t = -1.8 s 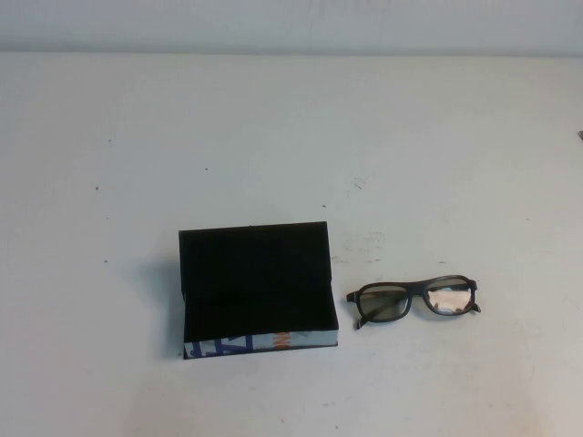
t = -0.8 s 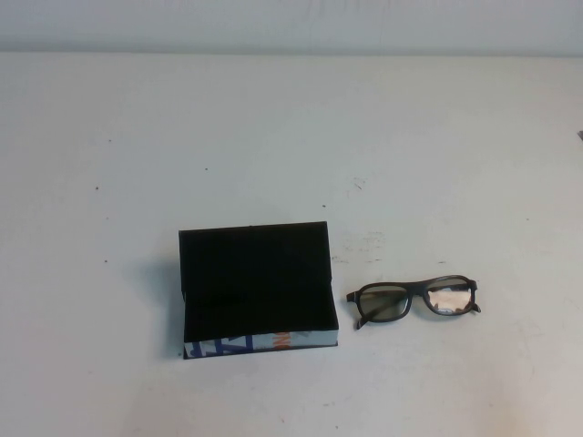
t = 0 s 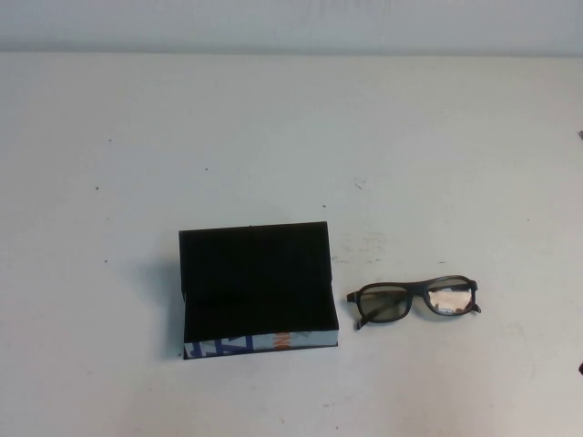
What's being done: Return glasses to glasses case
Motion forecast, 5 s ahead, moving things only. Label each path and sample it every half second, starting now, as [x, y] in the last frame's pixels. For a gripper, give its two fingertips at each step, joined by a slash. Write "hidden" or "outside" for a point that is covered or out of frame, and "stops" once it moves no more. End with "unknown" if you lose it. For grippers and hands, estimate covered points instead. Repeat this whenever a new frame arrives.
robot's right gripper: outside [528, 306]/[528, 306] [402, 329]/[403, 325] [432, 302]/[429, 268] [426, 309]/[417, 275] [420, 313]/[412, 280] [418, 311]/[410, 281] [418, 317]/[410, 288] [418, 312]/[413, 294] [419, 308]/[416, 299] [419, 305]/[418, 303]

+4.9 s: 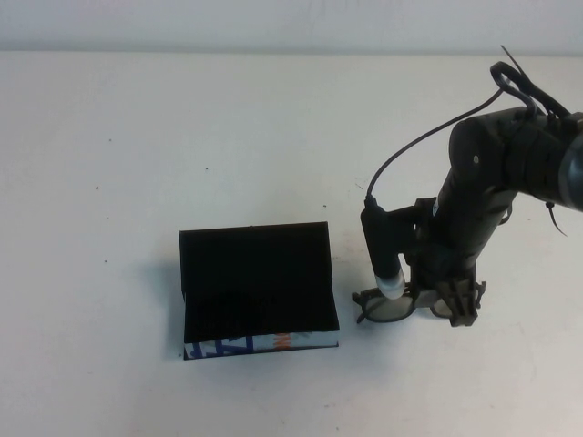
black-framed glasses: [419, 301] [407, 300] [281, 295] [256, 313] [264, 305] [265, 313] [263, 315] stops
robot's right gripper: [420, 304]/[420, 301] [404, 306]/[403, 304] [282, 296]/[282, 294] [250, 317]/[250, 316] [261, 312]/[261, 310] [263, 323]/[263, 321] [259, 325]/[259, 323] [253, 323]/[253, 320] [258, 323]/[258, 321] [263, 332]/[263, 303] [260, 293]/[260, 260]

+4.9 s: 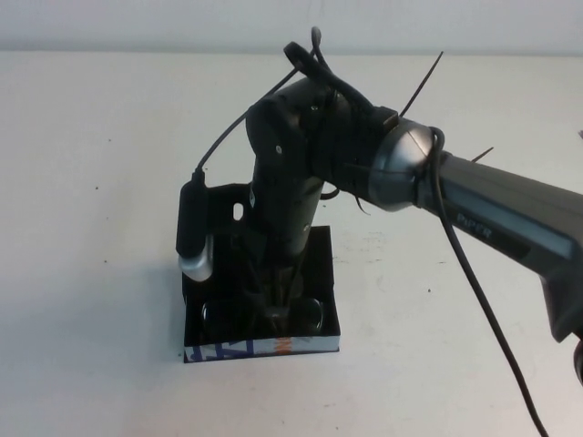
robot's left gripper: outside outside outside outside outside [169, 392]/[169, 392] [243, 387]/[243, 387] [268, 367]/[268, 367] stops
robot's right gripper: [264, 304]/[263, 271] [294, 244]/[294, 241] [282, 226]/[282, 225] [285, 228]/[285, 228] [278, 237]/[278, 237] [270, 226]/[270, 226] [293, 192]/[293, 192] [285, 205]/[285, 204] [272, 200]/[272, 200] [260, 215]/[260, 215] [262, 242]/[263, 242]

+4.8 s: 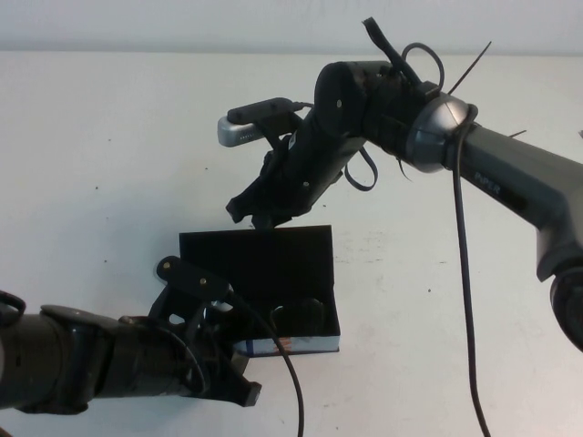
black glasses case with printed side: [260, 293] [260, 304] [261, 321] [261, 322] [260, 319] stops
robot's left gripper: [267, 364]/[267, 364] [266, 363]/[266, 363] [265, 363]/[265, 363] [266, 364]/[266, 364] [266, 341]/[266, 341] [237, 297]/[237, 297] outside outside outside stops
robot's right gripper: [260, 226]/[260, 226] [262, 256]/[262, 256] [267, 289]/[267, 289] [283, 333]/[283, 333] [282, 331]/[282, 331] [302, 276]/[302, 276] [422, 267]/[422, 267] [502, 332]/[502, 332] [496, 347]/[496, 347] [535, 312]/[535, 312] outside

